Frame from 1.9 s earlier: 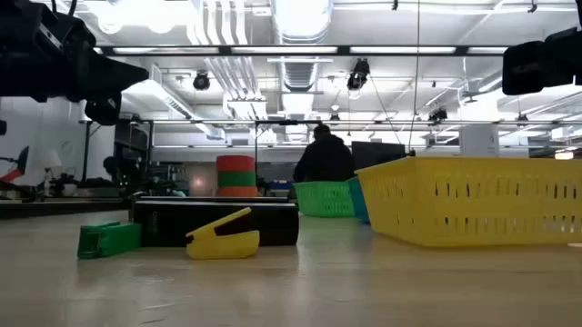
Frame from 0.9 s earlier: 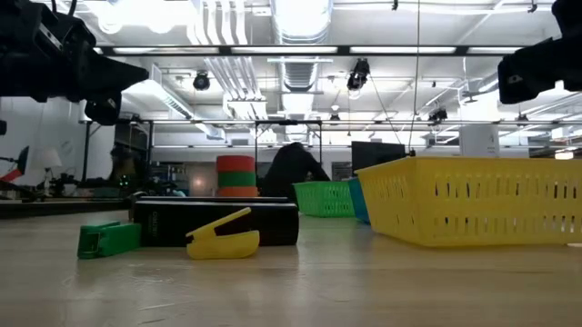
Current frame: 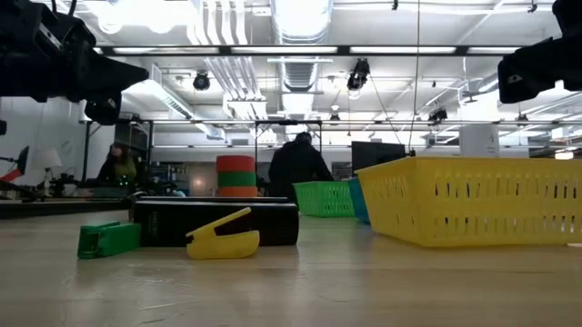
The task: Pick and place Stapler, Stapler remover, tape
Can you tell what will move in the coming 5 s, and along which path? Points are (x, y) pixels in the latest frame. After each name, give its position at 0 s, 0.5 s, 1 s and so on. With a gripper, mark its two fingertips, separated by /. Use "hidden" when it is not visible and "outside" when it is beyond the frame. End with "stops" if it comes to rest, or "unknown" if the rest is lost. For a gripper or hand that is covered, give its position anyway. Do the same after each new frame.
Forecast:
robot's left gripper: (151, 87)/(151, 87) (154, 50)/(154, 50) (179, 83)/(180, 69) (216, 96)/(221, 86) (243, 128)/(245, 128) (239, 147)/(241, 149) (236, 154)/(239, 155) (237, 154)/(240, 154) (244, 151)/(247, 150) (235, 159)/(237, 159) (236, 159)/(236, 159)

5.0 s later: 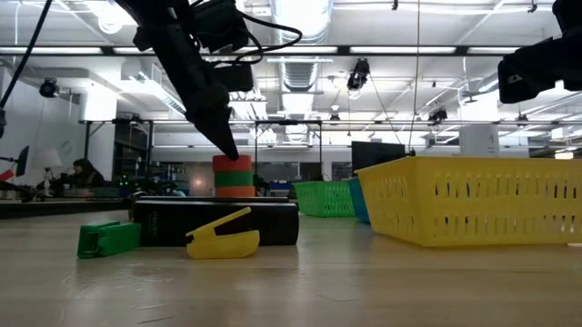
red tape roll: (232, 163) (246, 144) hidden hidden hidden hidden hidden hidden hidden hidden hidden
robot's left gripper: (236, 159)/(236, 159) (255, 133)/(256, 133) (309, 112)/(310, 111) (346, 144)/(347, 143) (350, 185)/(351, 185) (348, 187)/(353, 187) (311, 131)/(315, 127) (236, 141)/(236, 138) (232, 162)/(229, 164) (234, 173)/(232, 175) (237, 172)/(237, 173)

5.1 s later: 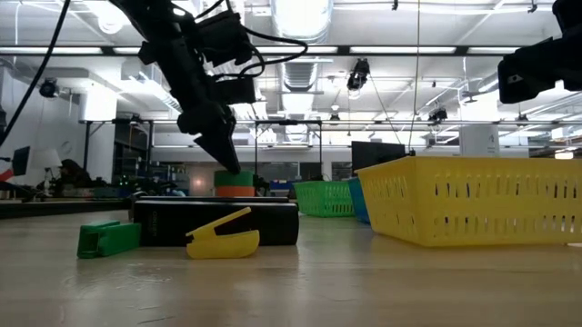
green tape roll: (234, 179) (236, 176) (236, 178) (234, 177) (232, 177) (229, 177) (228, 176) (238, 164) (254, 148) (284, 126) (316, 122)
robot's left gripper: (238, 172)/(237, 173) (244, 165)/(244, 165) (236, 168)/(236, 168) (237, 169)/(236, 170) (247, 157)/(248, 158) (229, 178)/(228, 180) (229, 179)/(229, 180) (238, 166)/(238, 168) (261, 147)/(261, 147) (288, 125)/(288, 125) (323, 120)/(324, 119)

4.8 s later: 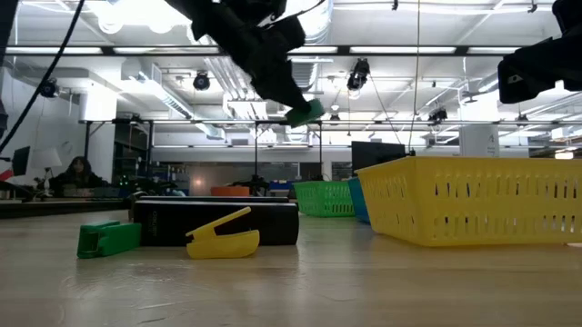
green tape roll: (305, 113) (334, 135) (342, 171) hidden hidden hidden hidden hidden hidden hidden hidden
robot's left gripper: (311, 112)/(312, 111) (338, 136)/(339, 136) (346, 172)/(347, 172) (346, 185)/(347, 185) (351, 182)/(353, 181) (350, 183)/(352, 183) (347, 171)/(352, 168) (304, 137)/(307, 131) (249, 163)/(249, 161) (229, 187)/(228, 186) (231, 187)/(231, 186)

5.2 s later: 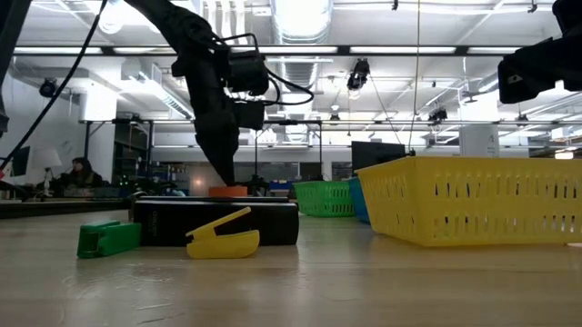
orange tape roll: (228, 193) (227, 193) (227, 193) (227, 193) (236, 184) (263, 155) (294, 129) (329, 136) (346, 162) (347, 170) (345, 176)
robot's left gripper: (231, 187)/(231, 186) (230, 187)/(230, 185) (225, 196)/(225, 194) (227, 194)/(226, 195) (236, 185)/(236, 185) (269, 151)/(269, 150) (300, 122)/(300, 120) (336, 134)/(338, 133) (349, 166)/(351, 165) (350, 165)/(352, 165) (351, 170)/(353, 170)

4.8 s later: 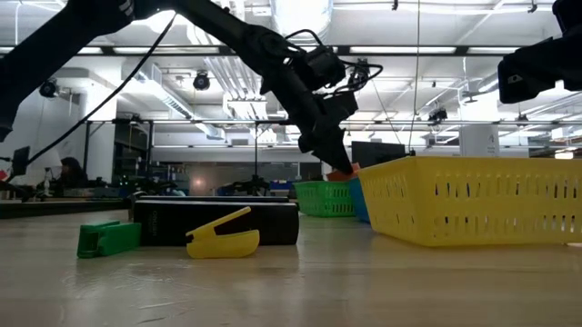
robot's left gripper: (348, 172)/(350, 172) (351, 171)/(353, 171) (348, 175)/(352, 174) (316, 142)/(319, 140) (235, 172)/(235, 170) (195, 203)/(192, 205) (222, 186)/(218, 188) (229, 200)/(226, 202) (226, 204)/(224, 207) (232, 203)/(231, 205) (227, 208)/(226, 210)

